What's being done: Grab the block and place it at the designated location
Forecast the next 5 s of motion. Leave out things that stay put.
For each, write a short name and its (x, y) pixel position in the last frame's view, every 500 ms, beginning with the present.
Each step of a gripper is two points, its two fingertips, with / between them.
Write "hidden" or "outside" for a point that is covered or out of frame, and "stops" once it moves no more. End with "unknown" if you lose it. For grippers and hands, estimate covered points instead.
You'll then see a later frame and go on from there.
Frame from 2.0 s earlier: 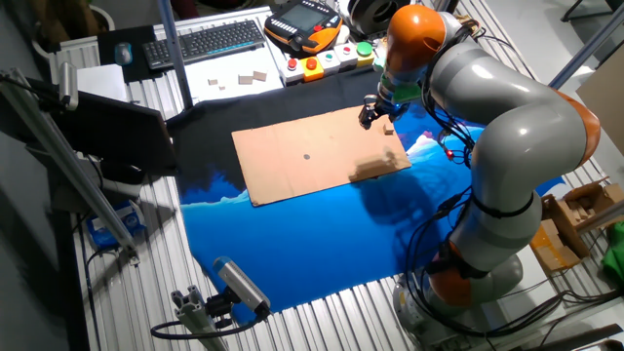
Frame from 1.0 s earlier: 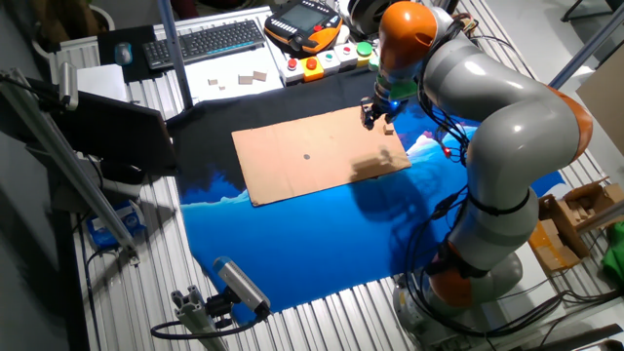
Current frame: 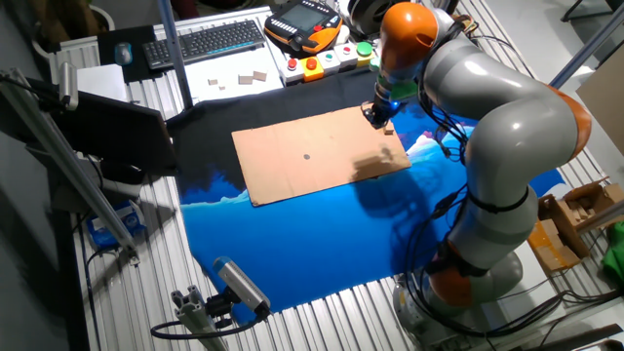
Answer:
gripper: (376, 126)/(376, 126) (377, 126)/(377, 126) (379, 127)/(379, 127) (383, 127)/(383, 127) (389, 126)/(389, 126) (388, 123)/(388, 123) (390, 123)/(390, 123) (390, 123)/(390, 123) (389, 123)/(389, 122) (383, 124)/(396, 122) (381, 125)/(397, 123)

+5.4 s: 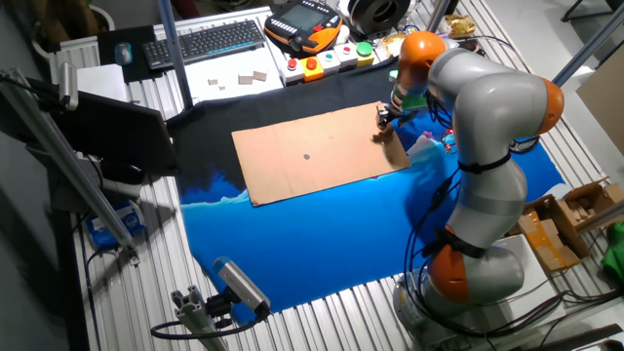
small brown block: (388, 129) (388, 129) (388, 129) (387, 128) (385, 128) (379, 127) (374, 127) (369, 128) (366, 128) (363, 128) (360, 128)
gripper: (380, 127)/(396, 125) (379, 128)/(394, 126) (380, 129)/(394, 127) (382, 129)/(390, 128) (381, 127)/(388, 125) (374, 126)/(382, 124) (367, 127)/(375, 126) (362, 128)/(370, 126) (362, 128)/(370, 126) (362, 127)/(370, 127) (355, 126)/(363, 126)

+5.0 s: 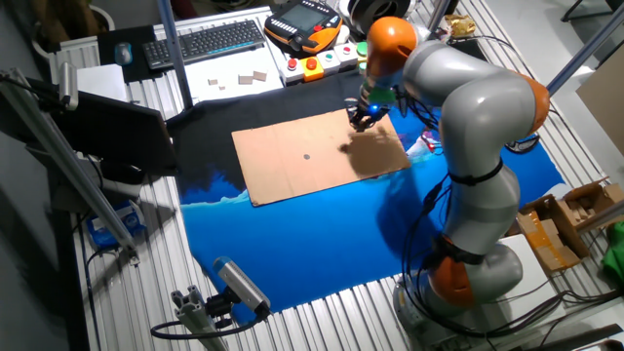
small brown block: (360, 128) (344, 130) (333, 135) (323, 141) (314, 146) (311, 149) (309, 153) stops
gripper: (355, 126)/(363, 126) (342, 126)/(350, 125) (327, 136)/(336, 135) (315, 141)/(324, 140) (311, 144)/(320, 143) (307, 146)/(316, 146) stops

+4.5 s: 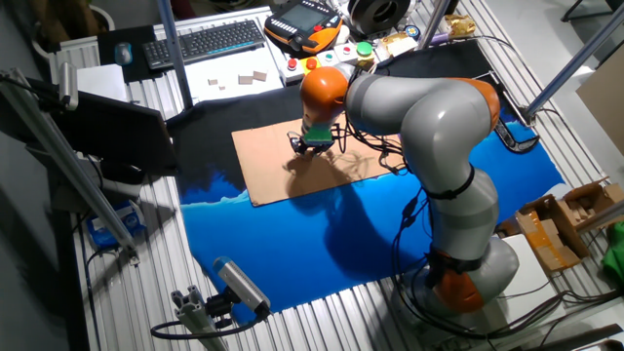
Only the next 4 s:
gripper: (303, 153)/(311, 153) (304, 150)/(313, 150) (304, 151)/(312, 151) (303, 151)/(313, 152) (304, 148)/(316, 149) (314, 139)/(325, 139) (335, 129)/(337, 129) (353, 125)/(353, 125) (357, 127)/(357, 127)

